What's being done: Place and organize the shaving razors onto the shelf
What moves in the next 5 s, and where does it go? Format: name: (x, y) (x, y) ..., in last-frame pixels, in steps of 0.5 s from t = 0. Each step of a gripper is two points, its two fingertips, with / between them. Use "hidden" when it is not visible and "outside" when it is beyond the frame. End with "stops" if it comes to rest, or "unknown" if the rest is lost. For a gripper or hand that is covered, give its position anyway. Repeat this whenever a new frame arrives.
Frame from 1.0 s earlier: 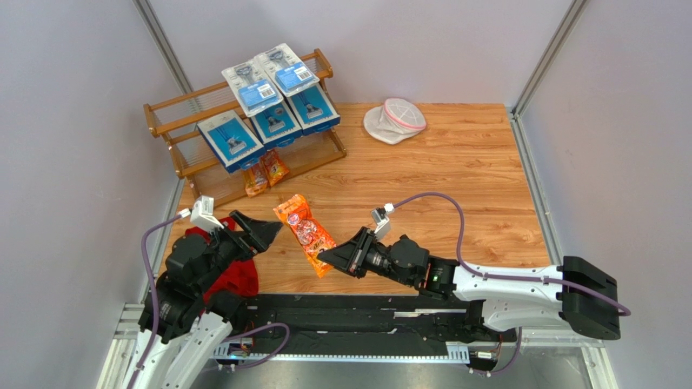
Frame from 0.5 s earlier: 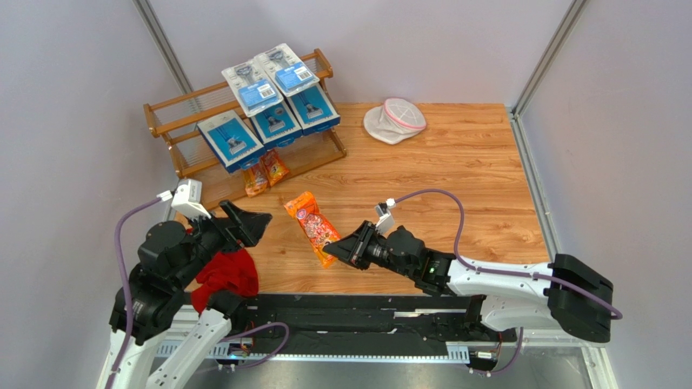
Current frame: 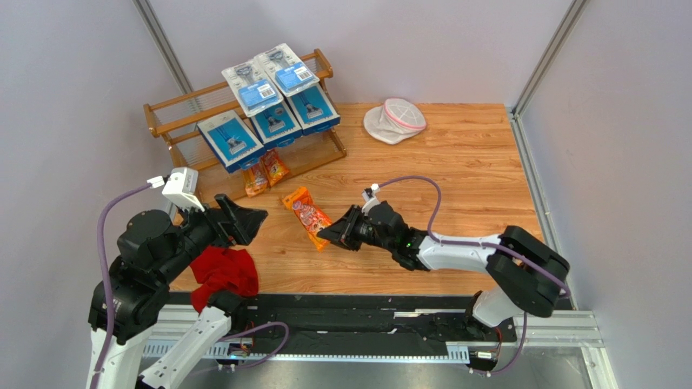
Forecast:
orange razor packet: (308, 217) (298, 179) (294, 162) (294, 153) (298, 150) (301, 152) stops
robot's left gripper: (237, 210)/(265, 210) (231, 216)/(260, 217) (230, 220)/(259, 221) (235, 224)/(263, 227) (238, 225)/(266, 228) (241, 227)/(268, 229) (242, 227)/(269, 230) (242, 227)/(270, 230) (247, 223)/(275, 226) (251, 221)/(280, 224) (254, 217)/(282, 221)
robot's right gripper: (318, 234)/(319, 235) (305, 191)/(306, 192) (302, 175)/(303, 176) (301, 162)/(301, 163) (302, 159)/(303, 162) (299, 152)/(310, 165) (309, 166)/(323, 177) (317, 162)/(333, 173) (345, 160)/(366, 169) (438, 173)/(469, 182) (465, 197)/(498, 207)

